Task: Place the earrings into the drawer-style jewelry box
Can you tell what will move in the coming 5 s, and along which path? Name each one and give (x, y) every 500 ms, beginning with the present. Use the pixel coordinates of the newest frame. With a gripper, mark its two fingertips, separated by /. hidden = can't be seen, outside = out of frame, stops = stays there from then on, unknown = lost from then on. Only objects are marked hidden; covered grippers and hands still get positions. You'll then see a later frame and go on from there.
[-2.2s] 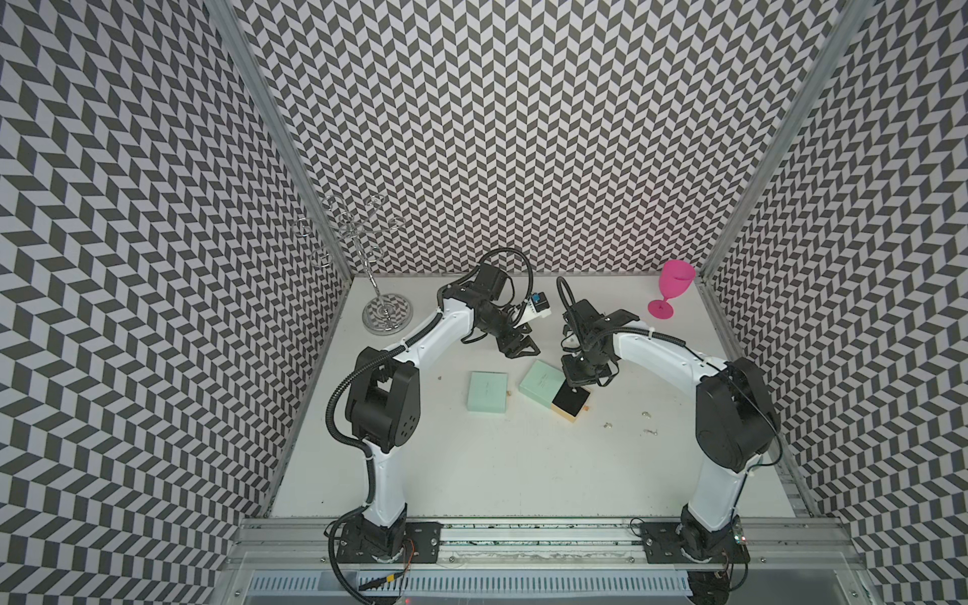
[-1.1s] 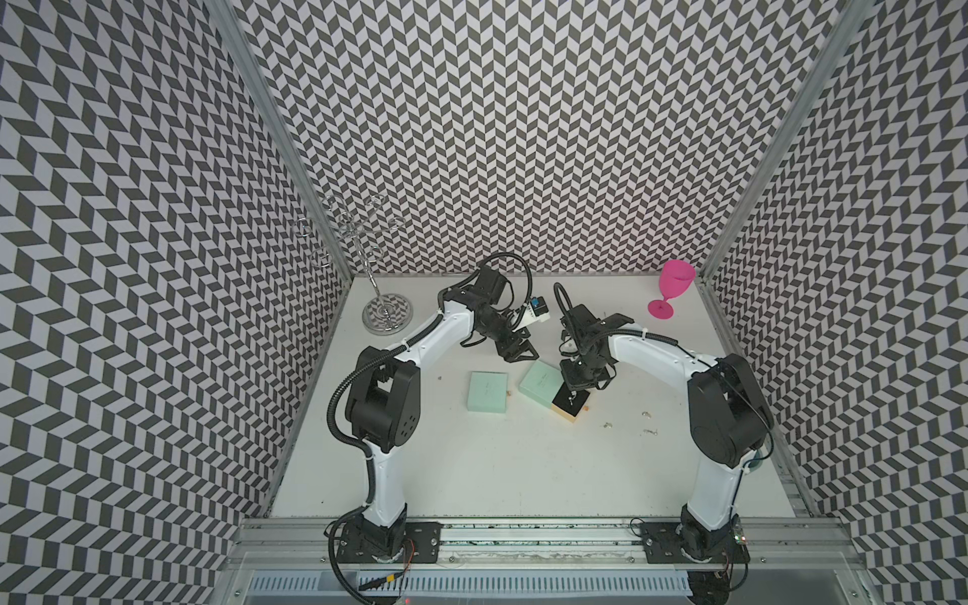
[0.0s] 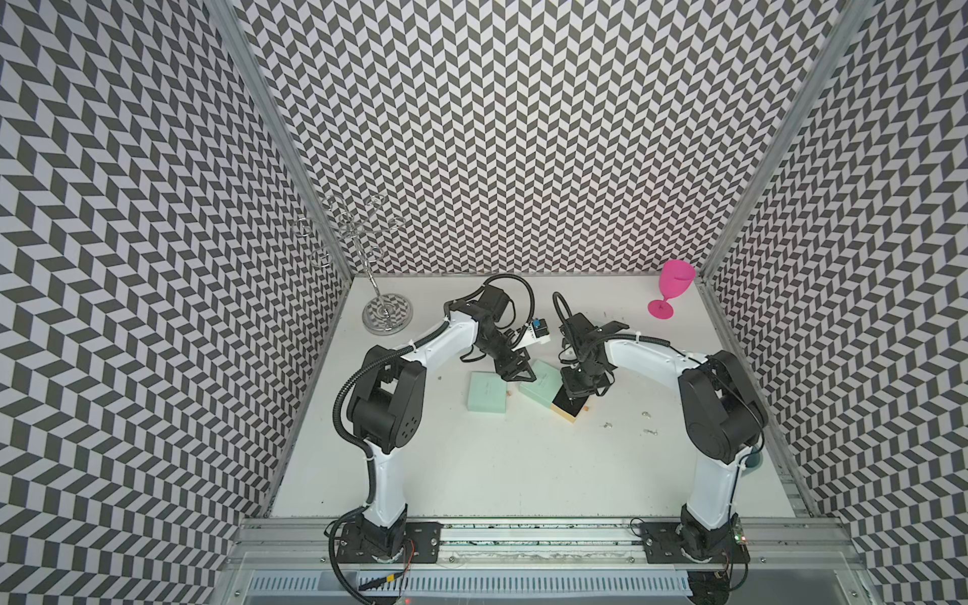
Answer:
right gripper: (569, 396)/(573, 398) (569, 396)/(573, 398) (570, 393)/(575, 395) (573, 396)/(578, 398) (570, 401)/(575, 402) (570, 399)/(575, 401) (570, 397)/(575, 399) (570, 394)/(576, 395) (579, 390)/(585, 392) (613, 426)/(619, 429) (608, 427)/(614, 429)

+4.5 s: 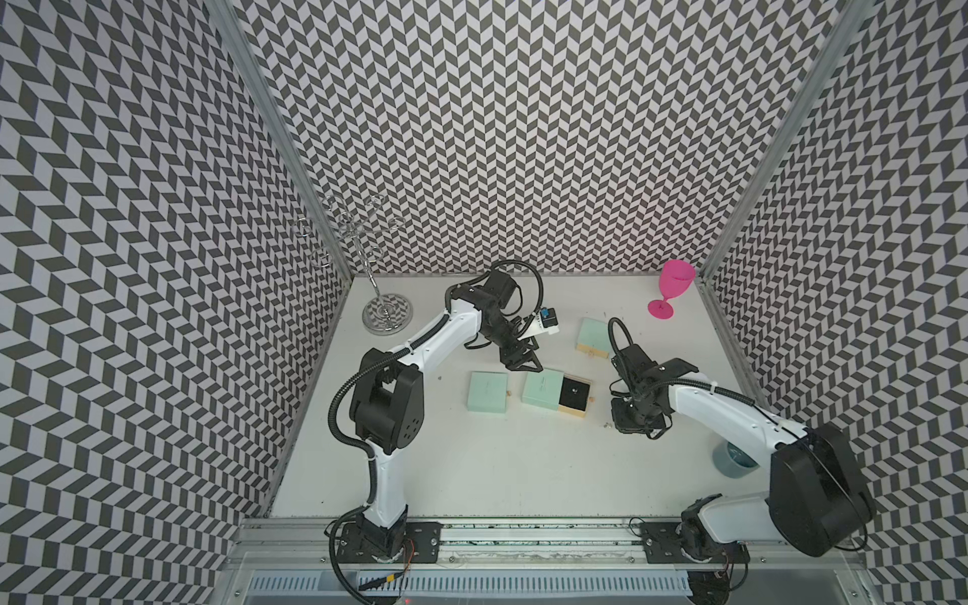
right gripper: (616, 428)/(622, 431) (608, 427)/(614, 429) (602, 425)/(608, 427) (601, 421)/(606, 423) (600, 417)/(604, 418) (595, 403)/(600, 404) (582, 393)/(586, 394) (572, 395)/(577, 396) stops

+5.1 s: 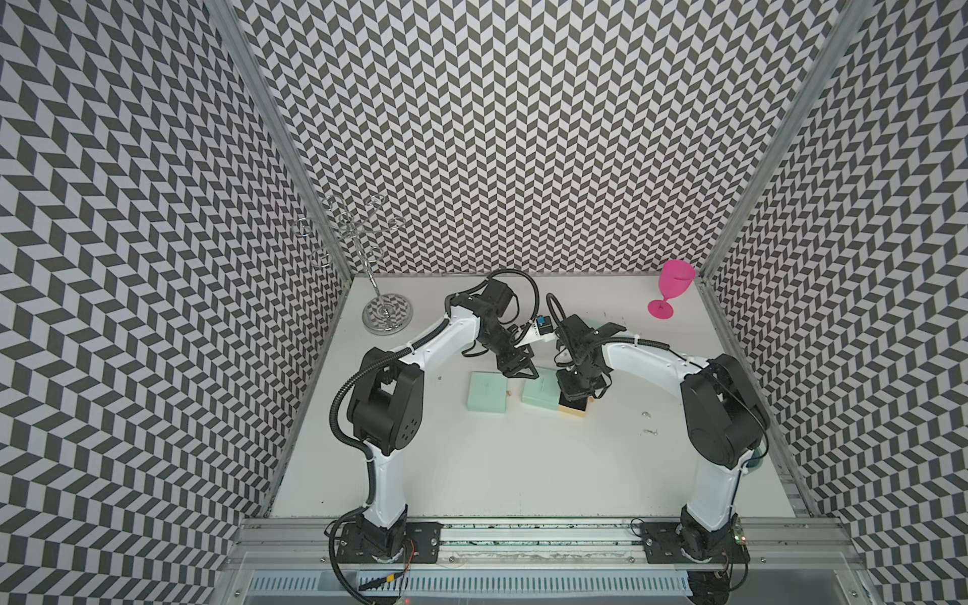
left gripper: (535, 378)/(538, 375) (535, 378)/(538, 375) (535, 378)/(538, 375) (535, 378)/(538, 375) (534, 378)/(537, 375) (534, 378)/(537, 375) (533, 378)/(536, 375) (528, 365)/(531, 361) (510, 378)/(514, 375) (513, 393)/(517, 390) (518, 393)/(522, 390)
right gripper: (566, 398)/(570, 399) (566, 399)/(570, 401) (566, 399)/(570, 401) (566, 400)/(570, 402) (565, 402)/(569, 403) (564, 402)/(569, 404) (564, 402)/(569, 404) (561, 383)/(569, 384) (590, 398)/(594, 401) (600, 408)/(603, 411) (597, 405)/(600, 408)

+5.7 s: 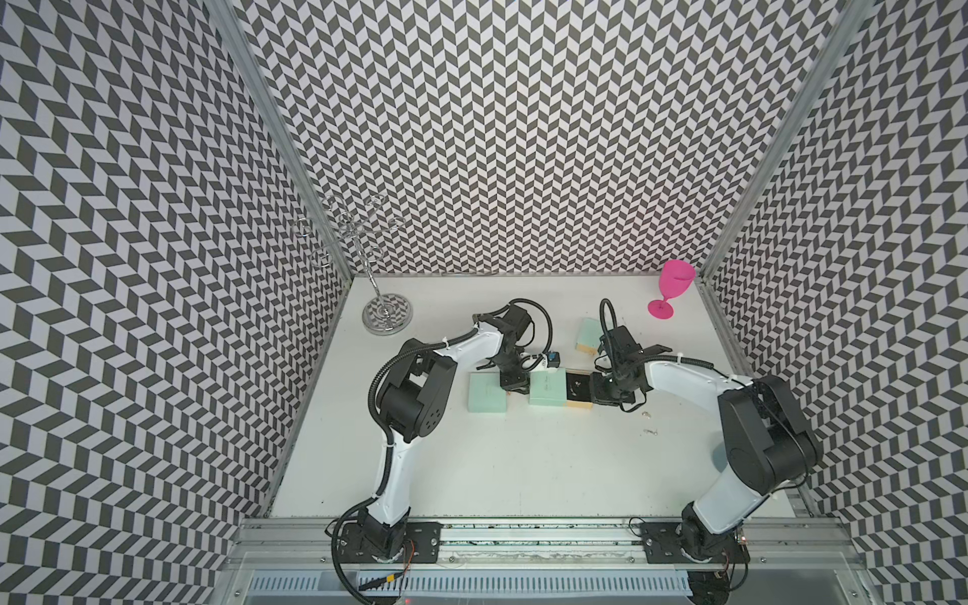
small silver earring: (579, 383) (579, 379) (579, 373) (581, 367) (581, 361) hidden hidden hidden hidden hidden hidden
small silver earring: (575, 393) (576, 389) (576, 383) (578, 377) (579, 372) hidden hidden hidden hidden hidden hidden
left gripper: (525, 393)/(529, 390) (527, 391)/(531, 388) (528, 389)/(532, 386) (530, 383)/(535, 380) (532, 377)/(536, 374) (534, 379)/(538, 375) (532, 376)/(537, 373) (522, 348)/(526, 345) (490, 312)/(493, 307) (472, 355)/(475, 351) (460, 379)/(463, 375)
right gripper: (591, 399)/(594, 402) (589, 394)/(592, 397) (588, 384)/(591, 387) (589, 378)/(592, 381) (584, 375)/(587, 378) (575, 381)/(578, 384) (575, 385)/(578, 388) (572, 383)/(576, 386) (550, 400)/(554, 403) (542, 394)/(547, 397) (538, 386)/(543, 389)

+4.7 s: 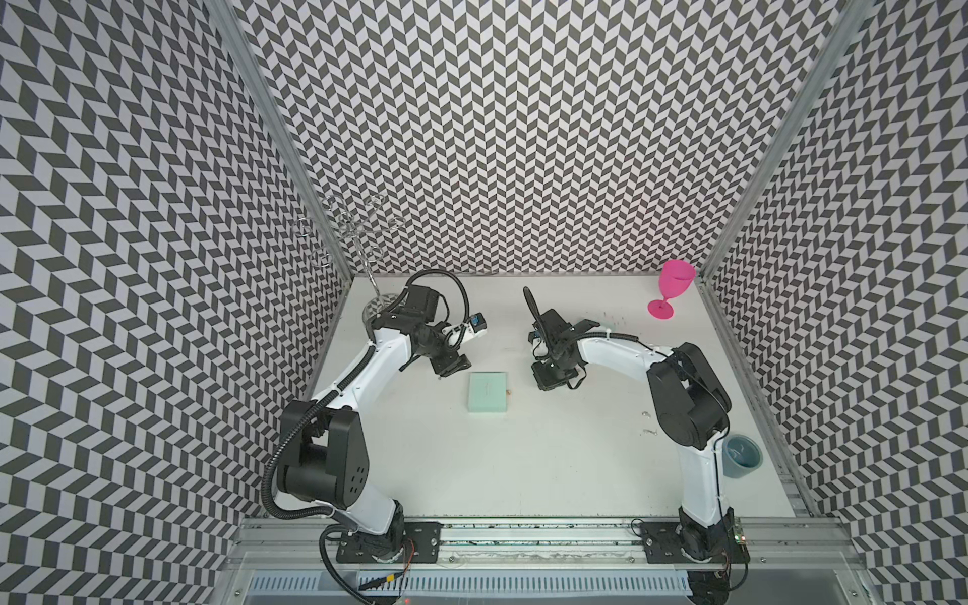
mint drawer jewelry box: (487, 392) (487, 392) (487, 392) (488, 392) (494, 393) (503, 398) (505, 399) (515, 399) stops
left gripper: (467, 368)/(470, 365) (455, 386)/(458, 382) (460, 390)/(463, 387) (466, 391)/(469, 388) (474, 388)/(478, 385) (481, 390)/(486, 387) (480, 396)/(485, 393) (492, 397)/(496, 394) (500, 396)/(505, 393) (505, 385)/(509, 382) (511, 392)/(514, 389)
right gripper: (538, 387)/(543, 390) (538, 385)/(543, 388) (558, 388)/(563, 391) (573, 390)/(577, 393) (565, 380)/(570, 383) (561, 376)/(565, 379) (563, 401)/(566, 405) (552, 402)/(555, 407) (544, 398)/(547, 402) stops

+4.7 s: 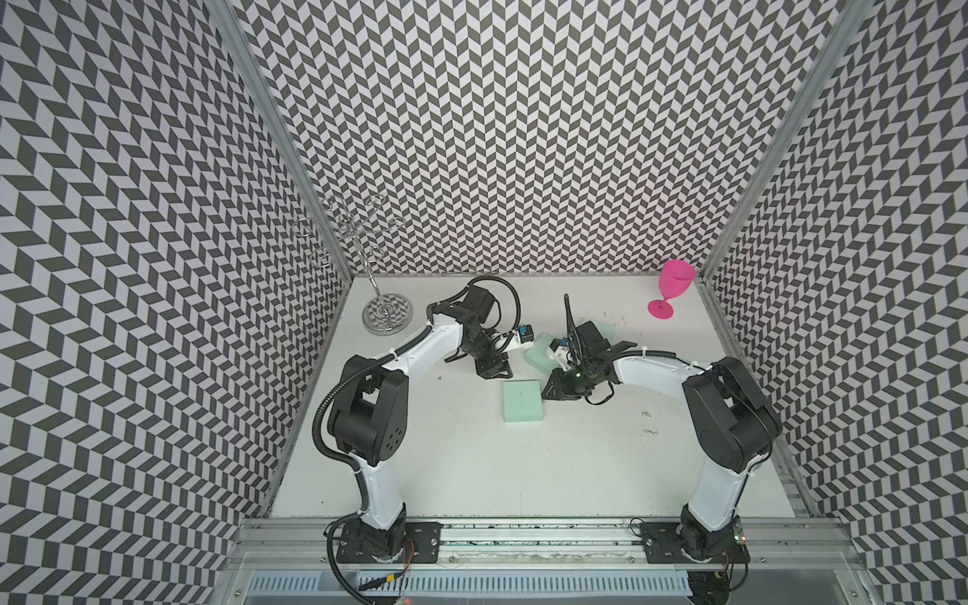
left gripper: (510, 378)/(513, 375) (511, 401)/(514, 398) stops
right gripper: (541, 395)/(544, 399) (541, 398)/(544, 402) (540, 400)/(543, 405) (539, 403)/(541, 407) (538, 408)/(540, 413) (538, 412)/(539, 417) (536, 410)/(537, 415) (534, 409)/(535, 413) (533, 410)/(535, 413) (537, 412)/(539, 415) (545, 416)/(547, 419)

